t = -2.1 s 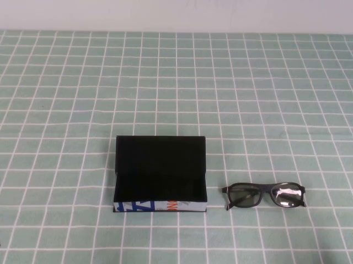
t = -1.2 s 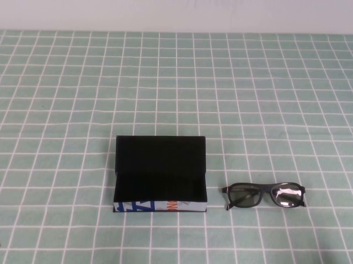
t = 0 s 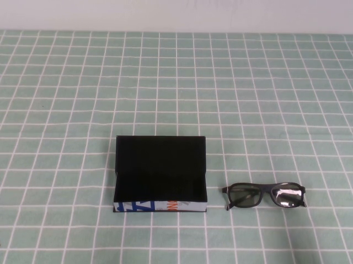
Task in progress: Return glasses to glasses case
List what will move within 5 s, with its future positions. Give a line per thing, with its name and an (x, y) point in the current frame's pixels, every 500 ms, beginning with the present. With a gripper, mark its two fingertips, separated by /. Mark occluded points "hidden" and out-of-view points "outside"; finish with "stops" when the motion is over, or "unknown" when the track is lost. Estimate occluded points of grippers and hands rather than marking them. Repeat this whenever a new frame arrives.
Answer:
robot's right gripper: outside outside outside outside outside (311, 114)/(311, 114) (275, 150)/(275, 150) (276, 178)/(276, 169) (264, 176)/(266, 159) (265, 187)/(267, 170) (260, 192)/(262, 176)

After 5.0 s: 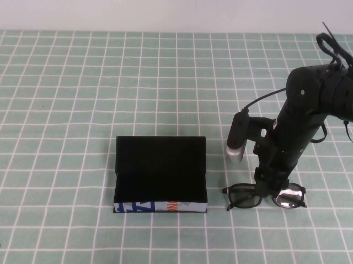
black-framed glasses: (264, 195) (265, 189) (266, 182) (249, 158) (193, 142) (163, 175) (162, 177) (161, 182) (161, 188) stops
robot's right gripper: (260, 192)/(262, 176) (259, 194)/(261, 182) (262, 189)/(262, 188) (245, 144)/(245, 143) (183, 139)/(183, 138) (156, 168)/(156, 167) (156, 175)/(156, 174) (159, 178)/(159, 171) (142, 107)/(142, 106) (154, 16)/(154, 15) (207, 5)/(207, 5)

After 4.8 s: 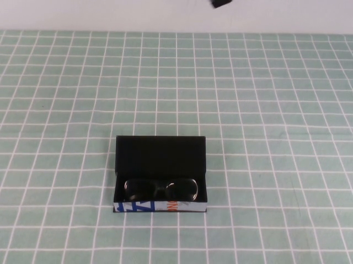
robot's left gripper: outside (3, 168)/(3, 168) (89, 188)/(89, 188) (115, 209)/(115, 209) (137, 200)/(137, 200) (141, 211)/(141, 211) (139, 215)/(139, 215) (138, 213)/(138, 213) (137, 212)/(137, 212) (136, 210)/(136, 210) (134, 208)/(134, 208)
robot's right gripper: outside (201, 37)/(201, 37) (186, 65)/(186, 65) (182, 90)/(182, 90) (181, 93)/(182, 93) (184, 110)/(184, 110) (183, 125)/(184, 125) (175, 123)/(175, 123) (176, 125)/(176, 125) (169, 125)/(169, 125) (163, 140)/(163, 140)

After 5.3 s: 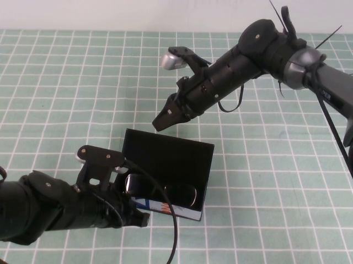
black glasses case: (163, 174) (163, 174) (163, 174) (163, 174) (163, 174) (163, 174) (162, 176) (160, 183) (158, 190) stops
robot's left gripper: (133, 208)/(133, 208) (132, 208)/(132, 208) (132, 208)/(132, 208) (132, 208)/(132, 208) (132, 208)/(132, 208) (130, 205)/(130, 205) (129, 205)/(129, 205) (129, 204)/(129, 204) (135, 199)/(135, 199) (146, 211)/(146, 211) outside
robot's right gripper: (157, 126)/(158, 126) (160, 126)/(160, 126) (163, 131)/(163, 131) (153, 134)/(153, 134) (165, 129)/(165, 129) (161, 132)/(161, 132) (156, 142)/(156, 142) (141, 174)/(141, 174) (146, 178)/(146, 177) (149, 119)/(149, 119) (208, 41)/(208, 41)

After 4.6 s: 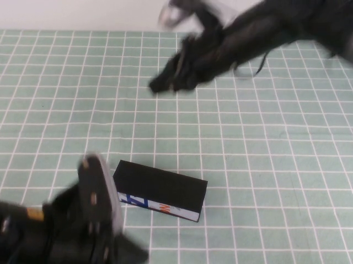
robot's left gripper: (144, 253)/(144, 253) outside (9, 156)/(9, 156) outside outside outside outside outside outside outside outside
robot's right gripper: (154, 83)/(154, 83) (229, 55)/(229, 55) (325, 156)/(325, 155) outside outside stops

